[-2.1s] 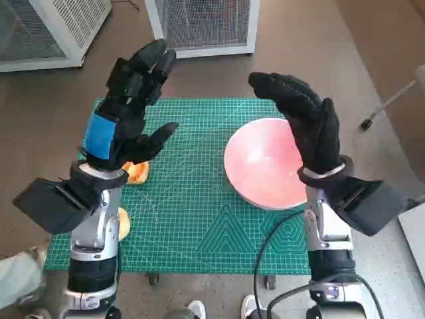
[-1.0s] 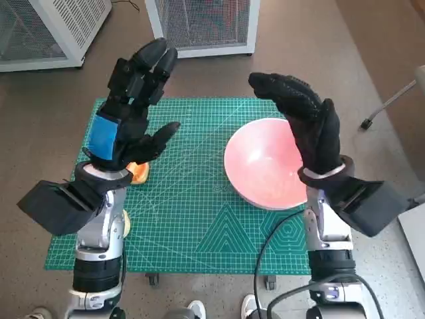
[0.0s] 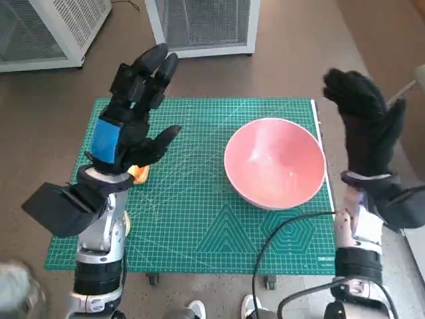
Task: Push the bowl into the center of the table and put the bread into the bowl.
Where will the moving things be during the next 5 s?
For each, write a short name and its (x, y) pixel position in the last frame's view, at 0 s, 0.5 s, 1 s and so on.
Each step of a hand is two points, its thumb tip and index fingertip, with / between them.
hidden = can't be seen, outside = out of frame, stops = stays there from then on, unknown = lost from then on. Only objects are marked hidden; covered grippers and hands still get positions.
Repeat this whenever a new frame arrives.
pink bowl: (274, 164) (274, 164) (274, 164) (274, 164) (262, 167) (244, 168) (228, 167) (219, 168) (215, 169) stops
left: (179, 127)/(165, 45) (178, 127)/(163, 46) (176, 128)/(161, 48) (174, 129)/(159, 51) (167, 132)/(151, 54) (162, 135)/(143, 56) (157, 137)/(137, 58) (151, 138)/(130, 58) (150, 137)/(127, 58) (147, 137)/(124, 57) (141, 136)/(118, 54)
right: (402, 100)/(331, 72) (414, 109)/(354, 86) (391, 119)/(344, 105) (358, 130)/(324, 125) (333, 128)/(304, 125) (314, 118)/(285, 118) (298, 108)/(270, 109) (286, 105)/(259, 108) (283, 102)/(256, 105) (294, 92)/(259, 91) (326, 71)/(269, 59)

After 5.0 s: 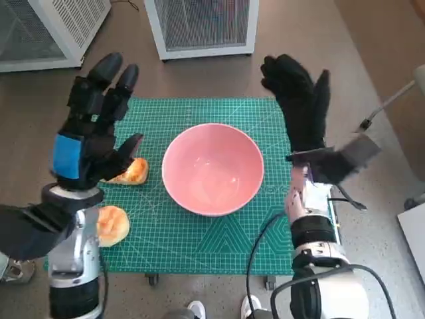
left: (141, 136)/(118, 54) (128, 140)/(111, 58) (112, 151)/(104, 69) (96, 169)/(102, 90) (99, 178)/(112, 107) (108, 185)/(124, 124) (119, 187)/(133, 134) (129, 188)/(142, 145) (133, 188)/(145, 152) (133, 185)/(143, 154) (131, 184)/(139, 154)
right: (326, 71)/(269, 59) (343, 86)/(269, 64) (354, 97)/(270, 69) (354, 102)/(269, 72) (354, 101)/(269, 72) (356, 102)/(271, 73) (357, 103)/(272, 73) (359, 104)/(274, 74) (360, 105)/(275, 75) stops

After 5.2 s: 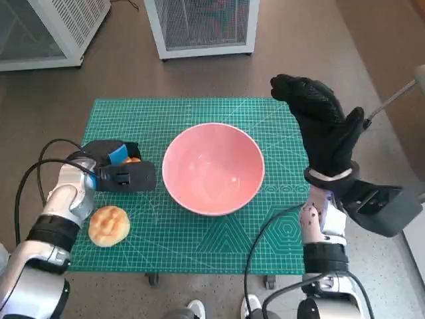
long ridged bread: (120, 169) (135, 159) (150, 149) (168, 148) (190, 159) (208, 168) (210, 174) (211, 181) (215, 180) stops
left: (130, 183)/(137, 154) (142, 174)/(158, 145) (154, 166)/(178, 136) (169, 165)/(199, 136) (187, 176)/(220, 151) (201, 184)/(237, 160) (192, 185)/(232, 147) (172, 189)/(213, 134) (118, 203)/(149, 131) (107, 223)/(139, 152) (96, 243)/(128, 173)
right: (359, 108)/(274, 79) (359, 109)/(273, 81) (358, 110)/(273, 82) (359, 111)/(273, 83) (362, 111)/(275, 83) (364, 112)/(277, 83) (362, 114)/(275, 86) (360, 116)/(273, 88) (356, 117)/(270, 90) stops

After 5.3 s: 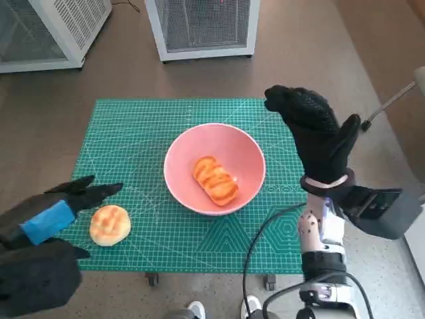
round bread bun: (110, 225) (110, 225) (110, 225) (110, 225) (110, 222) (110, 216) (110, 210) (125, 180) (155, 154) (205, 151) (221, 157)
left: (89, 255)/(122, 185) (96, 249)/(124, 187) (103, 246)/(126, 195) (110, 244)/(129, 202) (112, 240)/(129, 203) (111, 233)/(128, 200) (110, 227)/(127, 197) (121, 194)/(143, 168) (152, 167)/(175, 145) (199, 161)/(227, 147) (214, 165)/(238, 149)
right: (356, 116)/(268, 90) (359, 116)/(270, 91) (360, 116)/(272, 91) (362, 116)/(273, 91) (363, 116)/(274, 91) (363, 116)/(274, 91) (363, 116)/(274, 92) (362, 117)/(274, 92) (363, 119)/(275, 93) (366, 120)/(279, 93) (369, 122)/(285, 95)

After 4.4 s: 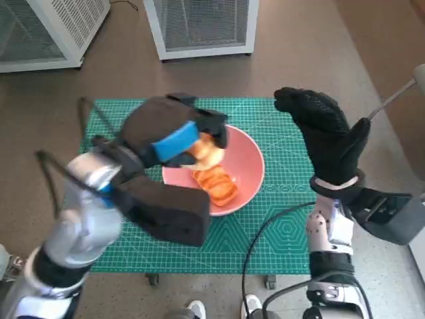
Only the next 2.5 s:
round bread bun: (202, 150) (220, 157) (224, 159) (229, 161) (233, 163) (233, 163)
left: (195, 160)/(223, 145) (215, 166)/(241, 154) (209, 162)/(228, 128) (202, 159)/(215, 102) (196, 155)/(203, 76) (172, 132)/(159, 48)
right: (365, 120)/(278, 92) (369, 122)/(285, 96) (369, 121)/(284, 94) (369, 120)/(283, 93) (369, 119)/(282, 92) (371, 103)/(281, 75)

